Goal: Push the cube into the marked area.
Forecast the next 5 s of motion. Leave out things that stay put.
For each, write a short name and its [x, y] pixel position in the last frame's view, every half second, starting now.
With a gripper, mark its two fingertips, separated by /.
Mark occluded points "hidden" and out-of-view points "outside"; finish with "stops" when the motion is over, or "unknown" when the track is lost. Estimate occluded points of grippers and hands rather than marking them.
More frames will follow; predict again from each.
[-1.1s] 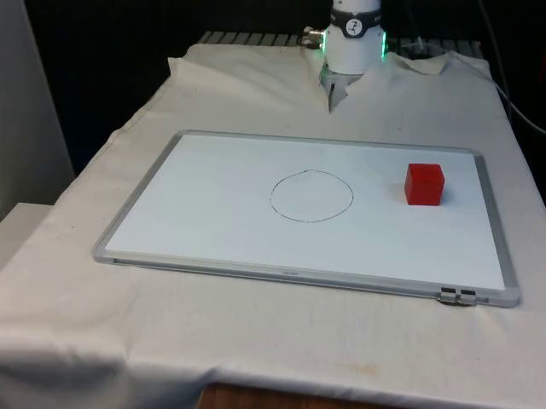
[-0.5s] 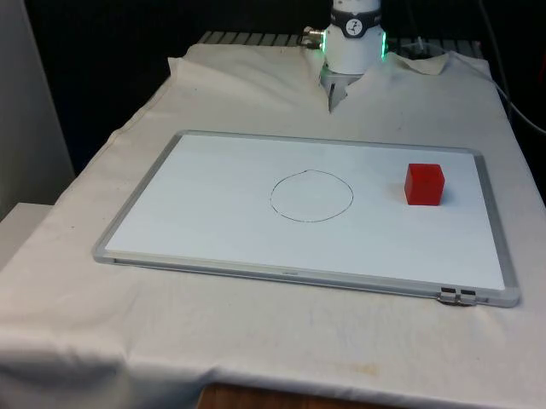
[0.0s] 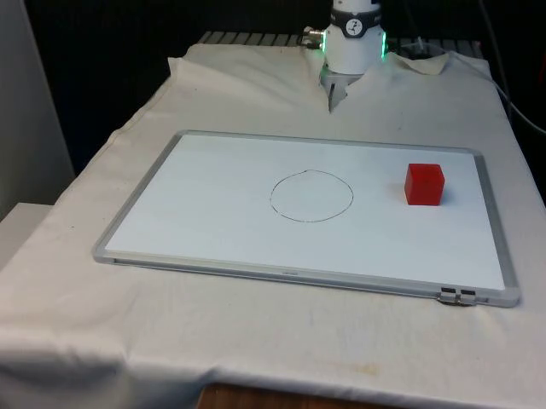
red cube: [424, 184] [424, 184] [424, 184] [424, 184] [424, 184] [424, 184] [424, 184] [424, 184] [418, 184] [411, 185] [395, 184]
robot gripper: outside outside [445, 38]/[451, 38] [472, 72]/[478, 72] [492, 115]/[498, 115] [512, 153]/[518, 153] [511, 174]/[517, 174] [497, 188]/[502, 188] [472, 191]/[477, 192] [446, 193]/[451, 194] [418, 194]/[423, 195]

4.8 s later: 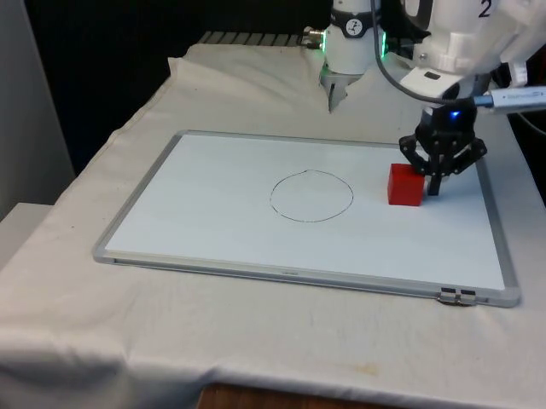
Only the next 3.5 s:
red cube: [406, 185] [379, 183] [356, 182] [339, 181] [323, 180] [313, 180] stops
robot gripper: [430, 194]/[435, 195] [401, 193]/[406, 194] [377, 191]/[382, 192] [362, 187]/[367, 189] [347, 184]/[352, 185] [341, 181]/[346, 182] [350, 181]/[355, 182] [358, 178]/[363, 180]

